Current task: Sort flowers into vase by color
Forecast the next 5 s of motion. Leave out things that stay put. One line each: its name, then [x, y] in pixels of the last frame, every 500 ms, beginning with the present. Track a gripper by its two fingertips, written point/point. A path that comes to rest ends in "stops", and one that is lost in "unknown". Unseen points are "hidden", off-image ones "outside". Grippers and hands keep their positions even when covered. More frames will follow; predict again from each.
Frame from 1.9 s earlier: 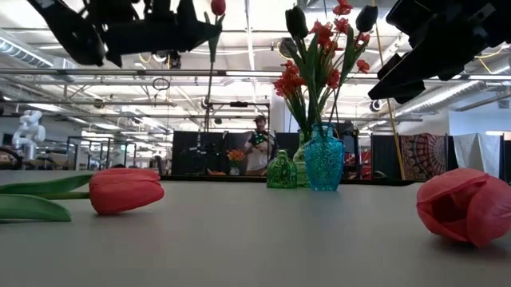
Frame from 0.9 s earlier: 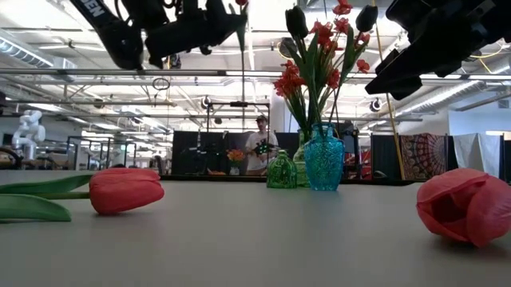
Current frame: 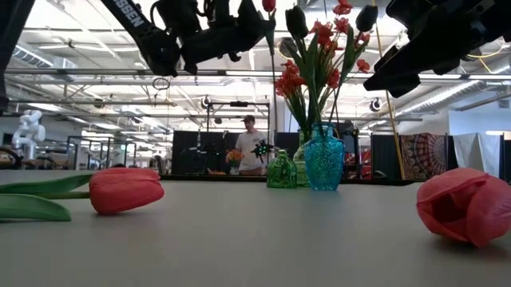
small red tulip with green stem: [272, 61] [274, 64] [281, 68] [282, 68] [282, 68] [282, 67] [281, 63] stops
robot's left gripper: [273, 23]/[274, 22] [276, 25]/[276, 25] [284, 35]/[284, 34] [283, 34]/[284, 34] [284, 36]/[284, 35] [285, 36]/[286, 35] [286, 32]/[286, 31] stops

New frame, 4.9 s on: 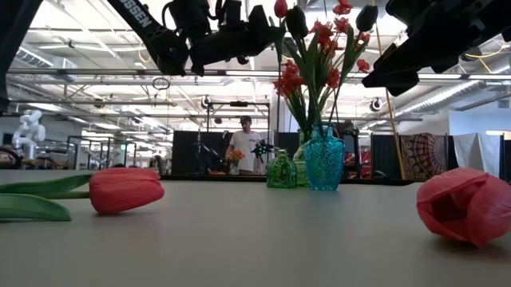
small red tulip with green stem: [279, 63] [279, 63] [279, 63] [280, 66] [280, 69] [281, 74] [281, 85] [280, 95] [278, 98] [275, 99] [271, 100]
robot's left gripper: [284, 29]/[284, 29] [282, 28]/[283, 28] [282, 29]/[282, 28] [282, 29]/[283, 29] [284, 34]/[285, 33] [286, 40]/[287, 39] [287, 46]/[289, 45] [287, 61]/[295, 56] [287, 75]/[295, 73] [269, 87]/[275, 86] [241, 115]/[244, 116]
robot's right gripper: [378, 72]/[365, 84] [377, 71]/[365, 83] [377, 71]/[365, 83] [359, 83]/[354, 89] [353, 92]/[354, 93] stops

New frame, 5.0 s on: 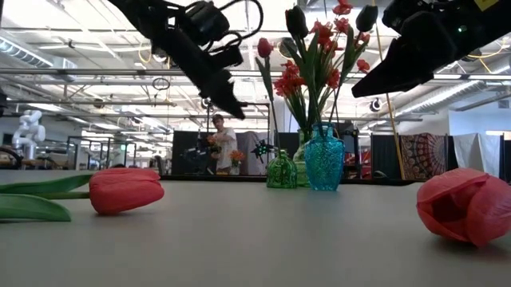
small red tulip with green stem: [271, 100] [274, 104] [275, 104] [275, 104] [275, 104] [275, 104] [275, 104] [275, 104] [275, 105] [274, 109] [272, 117]
robot's left gripper: [241, 115]/[244, 116] [197, 142]/[197, 143] [159, 147]/[154, 146] [121, 139]/[108, 135] [71, 110]/[44, 88] outside outside outside outside outside outside

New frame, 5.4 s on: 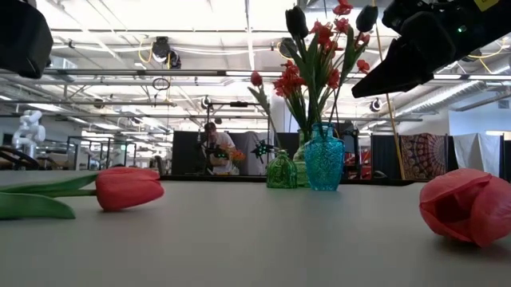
red tulip with broad green leaves: [72, 193] [100, 163] [120, 106] [135, 58] [146, 50] [151, 64] [162, 70] [193, 64] [235, 45] [233, 45] [213, 40]
robot's left gripper: outside [9, 188]/[7, 188] [117, 139]/[117, 140] [162, 36]/[163, 35] [165, 34]/[166, 34] [163, 54]/[164, 54] [167, 62]/[169, 62] [203, 61]/[204, 61] [253, 35]/[254, 35] [252, 34]/[253, 34] [219, 27]/[219, 27]
robot's right gripper: [354, 92]/[354, 95] [354, 92]/[354, 95] [354, 92]/[354, 95] [354, 92]/[354, 95] [354, 92]/[354, 95] [354, 92]/[354, 95] [354, 92]/[354, 95] [354, 92]/[354, 95] [354, 91]/[354, 94] [353, 90]/[354, 95] [348, 79]/[350, 87]

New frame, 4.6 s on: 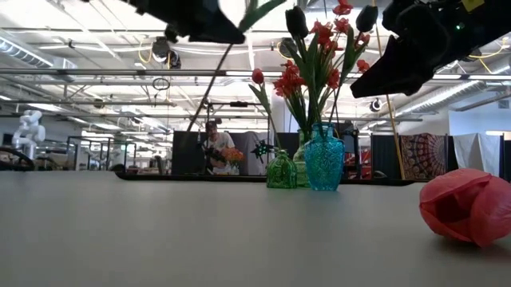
red tulip with broad green leaves: [232, 45] [208, 39] [221, 37] [229, 33] [243, 37] [255, 42] [261, 50] [266, 60] [271, 69] stops
robot's left gripper: [244, 37]/[245, 37] [219, 26]/[219, 25] [230, 15]/[231, 14] [235, 14]/[235, 13] [246, 27]/[246, 27] [259, 28]/[259, 27] [267, 40]/[267, 40] [276, 52]/[277, 51] [274, 56]/[275, 55] stops
robot's right gripper: [353, 90]/[354, 95] [347, 80]/[349, 87] [332, 106]/[339, 109] [328, 105]/[339, 107] [312, 108]/[326, 108] [318, 121]/[332, 121] [317, 123]/[330, 123] stops

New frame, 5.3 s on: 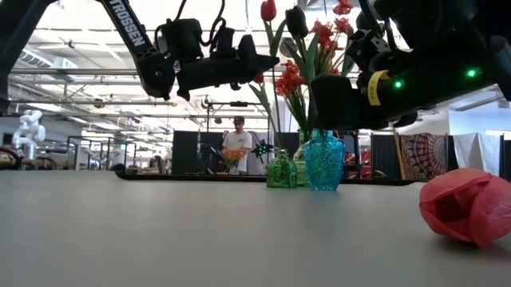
red tulip with broad green leaves: [273, 73] [274, 74] [274, 75] [275, 77] [275, 78] [275, 78] [275, 78] [275, 78] [274, 91] [274, 99] [266, 99]
robot's left gripper: [278, 59]/[278, 59] [278, 62]/[279, 61] [279, 62]/[279, 62] [279, 66]/[280, 65] [280, 68]/[280, 67] [280, 68]/[280, 67] [280, 68]/[280, 67] [280, 68]/[281, 67] [279, 69]/[281, 67] [280, 79]/[283, 76] [281, 92]/[284, 90]

